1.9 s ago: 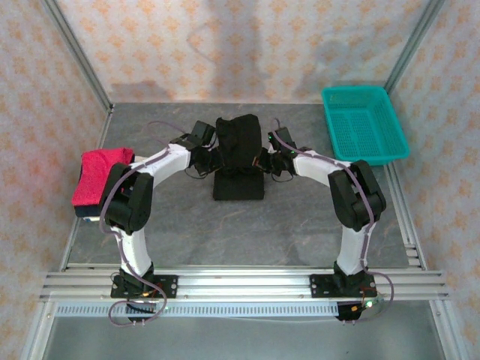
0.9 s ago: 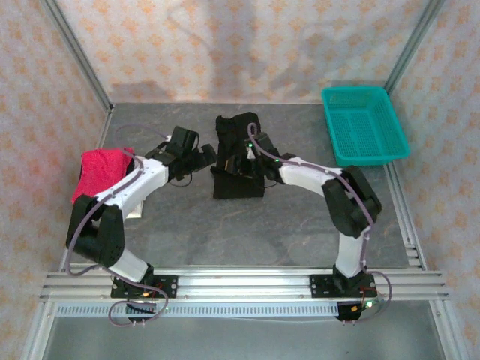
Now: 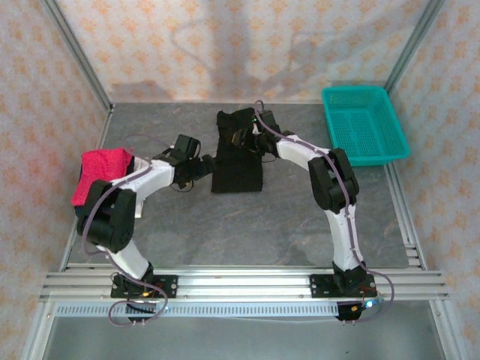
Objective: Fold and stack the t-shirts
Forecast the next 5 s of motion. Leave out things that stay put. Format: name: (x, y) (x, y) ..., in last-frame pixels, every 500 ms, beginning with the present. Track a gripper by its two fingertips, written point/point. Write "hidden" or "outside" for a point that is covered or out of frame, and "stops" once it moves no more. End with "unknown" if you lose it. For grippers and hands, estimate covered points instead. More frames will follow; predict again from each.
black t-shirt: (238, 151) (238, 151) (239, 151) (239, 151) (239, 151) (239, 152) (239, 153) (239, 164) (240, 178) (241, 184) (241, 187)
robot's left gripper: (190, 178)/(210, 167) (210, 167)/(218, 161) (217, 161)/(217, 161) (219, 153)/(224, 150) (212, 164)/(230, 155) (201, 173)/(221, 162) (212, 187)/(222, 182) (217, 196)/(218, 195) (215, 221)/(216, 221) (193, 219)/(215, 210) (187, 219)/(209, 209)
robot's right gripper: (235, 141)/(246, 146) (253, 155)/(265, 160) (256, 159)/(268, 164) (256, 160)/(268, 165) (252, 164)/(264, 169) (253, 173)/(259, 176) (252, 180)/(258, 182) (255, 188)/(257, 189) (258, 215)/(262, 216) (257, 219)/(269, 225) (251, 230)/(259, 235)

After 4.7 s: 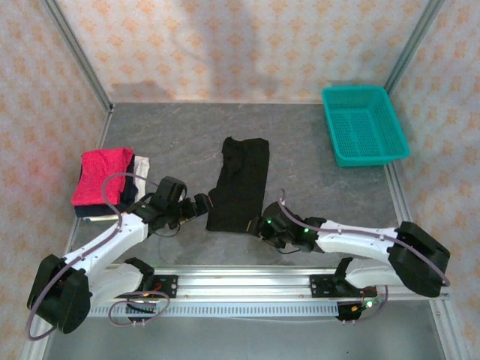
black t-shirt: (241, 187) (241, 187) (241, 187) (241, 187) (241, 187) (241, 187) (241, 188) (240, 193) (239, 191) (242, 177) (244, 169)
robot's left gripper: (186, 216)/(208, 206) (187, 225)/(209, 216) (189, 228)/(211, 219) (193, 228)/(213, 219) (202, 228)/(215, 222) (207, 227)/(215, 223) (213, 223)/(213, 223) (210, 237)/(210, 237) (211, 223)/(212, 223) (218, 179)/(219, 179) (220, 164)/(220, 164)
robot's right gripper: (252, 228)/(263, 235) (254, 233)/(258, 235) (246, 226)/(253, 231) (248, 225)/(254, 229) (253, 228)/(253, 228) (253, 227)/(253, 228) (254, 228)/(254, 228) (256, 237)/(256, 237) (258, 219)/(258, 219) (264, 180)/(264, 180) (261, 154)/(261, 154)

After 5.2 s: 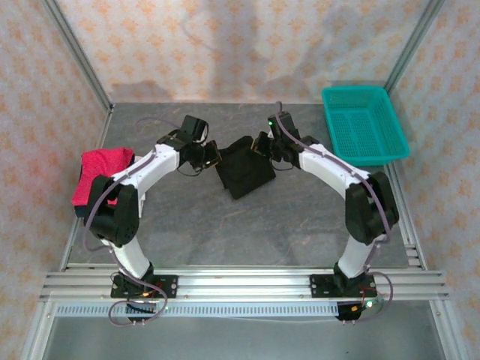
black t-shirt: (245, 166) (242, 160) (241, 157) (241, 157) (241, 177) (244, 186) stops
robot's left gripper: (218, 160)/(218, 160) (217, 148)/(217, 148) (207, 145)/(227, 135) (219, 135)/(228, 132) (226, 153)/(231, 152) (232, 167)/(233, 167) (234, 167)/(234, 167) (234, 168)/(234, 168) (234, 169)/(234, 169) (230, 169)/(233, 167) (208, 165)/(221, 158)
robot's right gripper: (255, 147)/(255, 147) (246, 137)/(248, 137) (244, 131)/(258, 137) (248, 145)/(255, 147) (250, 167)/(257, 169) (241, 164)/(255, 164) (239, 177)/(249, 176) (242, 167)/(244, 167) (244, 160)/(244, 160) (239, 160)/(251, 160) (237, 159)/(252, 158)

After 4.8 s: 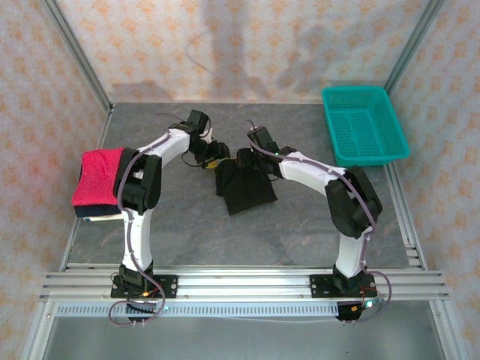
black t-shirt: (245, 184) (245, 184) (245, 184) (245, 185) (245, 185) (244, 185) (241, 186) (240, 188) (239, 190) (239, 190) (235, 189)
robot's left gripper: (217, 164)/(228, 158) (198, 182)/(209, 175) (205, 188)/(213, 183) (211, 190)/(215, 188) (203, 196)/(207, 193) (206, 195)/(211, 191) (218, 192)/(219, 191) (225, 190)/(225, 190) (224, 185)/(224, 185) (217, 191)/(221, 187) (194, 199)/(203, 191)
robot's right gripper: (241, 158)/(256, 157) (222, 177)/(237, 173) (230, 184)/(232, 184) (228, 185)/(239, 182) (224, 193)/(236, 187) (232, 190)/(232, 190) (229, 189)/(229, 189) (227, 190)/(227, 190) (223, 188)/(224, 188) (224, 190)/(224, 190) (216, 188)/(221, 187)

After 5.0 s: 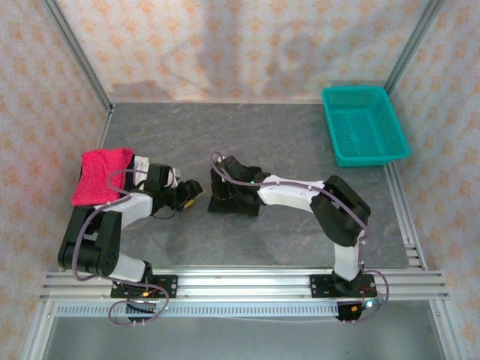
black t-shirt: (235, 189) (235, 189) (233, 189) (233, 189) (229, 189) (211, 191) (211, 191) (213, 190) stops
robot's left gripper: (194, 199)/(203, 191) (199, 190)/(217, 181) (208, 192)/(219, 188) (206, 191)/(222, 185) (204, 189)/(221, 182) (183, 195)/(199, 185) (169, 196)/(185, 181) (162, 199)/(177, 181) (167, 202)/(182, 184) (168, 201)/(184, 183) (185, 186)/(202, 173)
robot's right gripper: (215, 188)/(221, 187) (236, 178)/(251, 179) (257, 183)/(263, 185) (251, 185)/(264, 189) (241, 185)/(252, 189) (230, 187)/(235, 189) (212, 177)/(234, 176) (206, 190)/(226, 186) (217, 188)/(231, 186) stops

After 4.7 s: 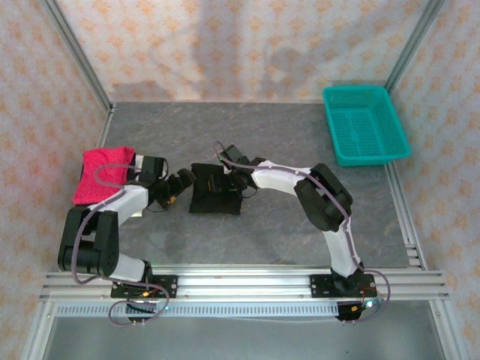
black t-shirt: (216, 188) (216, 188) (215, 188) (215, 189) (211, 193) (197, 192) (166, 188) (138, 183) (120, 175) (115, 175) (113, 175)
robot's left gripper: (175, 196)/(192, 180) (191, 187)/(205, 176) (194, 189)/(208, 178) (202, 186)/(208, 180) (201, 186)/(202, 186) (188, 181)/(189, 181) (161, 174)/(162, 174) (138, 168)/(139, 168) (115, 153)/(116, 153) (104, 152)/(106, 152) (94, 158)/(96, 158)
robot's right gripper: (214, 187)/(229, 186) (214, 187)/(228, 186) (214, 187)/(228, 186) (214, 187)/(228, 186) (219, 194)/(239, 191) (222, 189)/(242, 184) (211, 188)/(230, 179) (208, 195)/(227, 184) stops

